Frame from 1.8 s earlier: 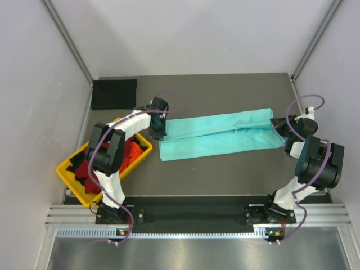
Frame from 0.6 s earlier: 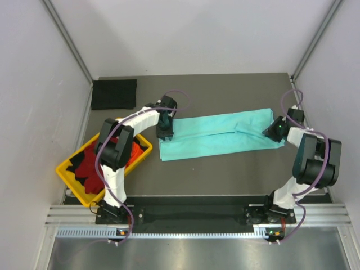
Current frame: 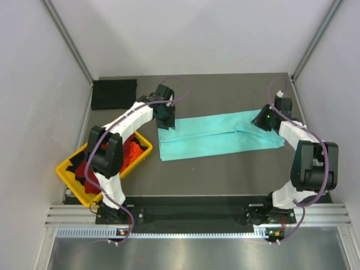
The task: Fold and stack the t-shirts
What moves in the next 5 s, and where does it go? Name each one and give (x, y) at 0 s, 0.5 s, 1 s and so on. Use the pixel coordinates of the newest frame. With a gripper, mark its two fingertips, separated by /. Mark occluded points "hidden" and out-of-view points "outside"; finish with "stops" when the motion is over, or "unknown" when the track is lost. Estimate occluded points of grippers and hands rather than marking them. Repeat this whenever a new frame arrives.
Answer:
robot's left gripper: (169, 129)/(174, 129) (169, 135)/(174, 134) (168, 135)/(174, 134) (168, 135)/(174, 134) (169, 136)/(174, 135) (169, 137)/(174, 136) (168, 136)/(173, 136) (159, 138)/(164, 137) (160, 138)/(165, 137) (169, 136)/(174, 135) (195, 125)/(199, 123)
robot's right gripper: (252, 122)/(255, 124) (240, 121)/(243, 122) (242, 126)/(244, 127) (243, 133)/(246, 133) (247, 141)/(249, 142) (247, 122)/(247, 122) (246, 124)/(246, 124) (251, 131)/(251, 131) (248, 143)/(248, 143) (251, 138)/(252, 138) (262, 124)/(263, 124)

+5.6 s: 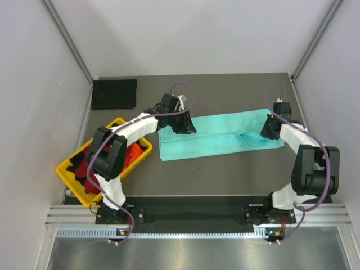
robot's left gripper: (192, 133)/(196, 131) (188, 133)/(193, 133) (186, 134)/(191, 133) (184, 134)/(189, 134) (183, 135)/(188, 134) (176, 132)/(181, 132) (166, 136)/(171, 135) (170, 132)/(175, 132) (179, 131)/(184, 131) (178, 129)/(183, 129) (175, 125)/(181, 125)
robot's right gripper: (264, 135)/(264, 135) (266, 142)/(266, 143) (255, 132)/(255, 132) (247, 138)/(247, 138) (246, 141)/(246, 141) (241, 133)/(241, 133) (238, 138)/(238, 138) (259, 127)/(264, 130) (278, 142)/(283, 148) (277, 143)/(282, 148) (280, 135)/(280, 135)

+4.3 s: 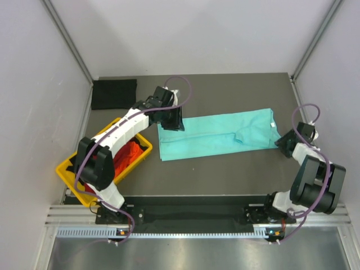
turquoise t-shirt: (222, 134) (222, 134) (221, 127) (226, 120) (226, 120) (225, 122) (219, 130) (215, 138) stops
robot's left gripper: (179, 130)/(184, 130) (177, 129)/(182, 129) (170, 118)/(176, 118) (167, 125)/(174, 125) (173, 132)/(180, 132) (178, 141)/(178, 141) (175, 164)/(175, 164) (167, 168)/(171, 168) (185, 161)/(190, 161) (197, 180)/(201, 181) (202, 177)/(206, 178)
robot's right gripper: (277, 144)/(282, 150) (280, 141)/(280, 141) (276, 114)/(276, 114) (269, 93)/(270, 95) (270, 98)/(274, 104) (269, 105)/(275, 114) (265, 121)/(271, 126) (258, 108)/(261, 111) (249, 99)/(250, 100) (251, 99)/(251, 100) (252, 93)/(253, 94)

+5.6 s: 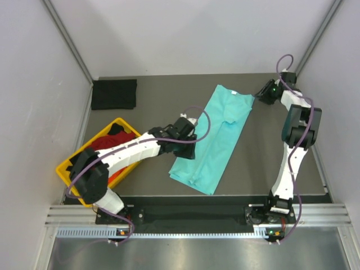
turquoise t-shirt: (214, 140) (214, 139) (217, 134) (219, 131) (219, 130) (219, 133) (218, 137) stops
robot's left gripper: (189, 157)/(195, 158) (174, 157)/(179, 157) (172, 156)/(178, 157) (178, 155)/(184, 155) (179, 162)/(186, 161) (184, 171)/(184, 171) (179, 179)/(185, 179) (179, 176)/(186, 175) (182, 177)/(189, 177) (183, 178)/(186, 178) (179, 178)/(186, 178)
robot's right gripper: (254, 96)/(258, 99) (251, 100)/(254, 102) (251, 94)/(251, 94) (251, 89)/(254, 93) (256, 109)/(263, 115) (227, 150)/(237, 154) (227, 176)/(236, 180) (226, 184)/(233, 188) (224, 186)/(229, 188) (227, 187)/(228, 188) (227, 188)/(227, 188)

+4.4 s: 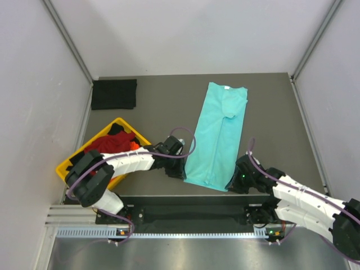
turquoise t-shirt: (218, 137) (218, 137) (218, 137) (218, 135) (219, 127) (220, 120) (220, 117) stops
robot's left gripper: (183, 178)/(186, 178) (179, 179)/(186, 178) (184, 179)/(185, 179) (190, 171)/(190, 171) (195, 145)/(195, 145) (200, 119)/(200, 119) (200, 112)/(200, 112) (202, 110)/(202, 110) (200, 108)/(204, 107) (198, 106)/(202, 106) (207, 113)/(209, 113)
robot's right gripper: (226, 187)/(228, 188) (227, 188)/(227, 188) (227, 187)/(227, 187) (227, 184)/(227, 184) (234, 157)/(234, 157) (238, 139)/(239, 139) (238, 128)/(238, 128) (239, 122)/(239, 122) (238, 117)/(242, 118) (242, 114)/(246, 116) (236, 123)/(237, 123)

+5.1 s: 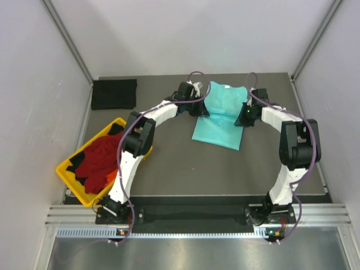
turquoise t-shirt: (220, 116) (220, 116) (220, 116) (220, 116) (220, 116) (220, 116) (221, 116) (223, 118) (226, 127) (228, 131) (227, 133)
robot's left gripper: (207, 115)/(209, 115) (210, 108)/(212, 108) (209, 105)/(211, 105) (196, 96)/(202, 96) (188, 130)/(195, 130) (188, 136)/(195, 135) (191, 138)/(193, 137) (193, 142)/(193, 142) (192, 162)/(193, 162) (193, 158)/(199, 157) (198, 155)/(198, 155)
robot's right gripper: (235, 124)/(236, 124) (236, 115)/(237, 115) (239, 113)/(241, 114) (241, 111)/(249, 115) (237, 149)/(244, 154) (235, 148)/(240, 153) (238, 149)/(239, 151) (240, 152)/(240, 152) (244, 166)/(244, 166) (244, 168)/(244, 168) (244, 169)/(244, 169)

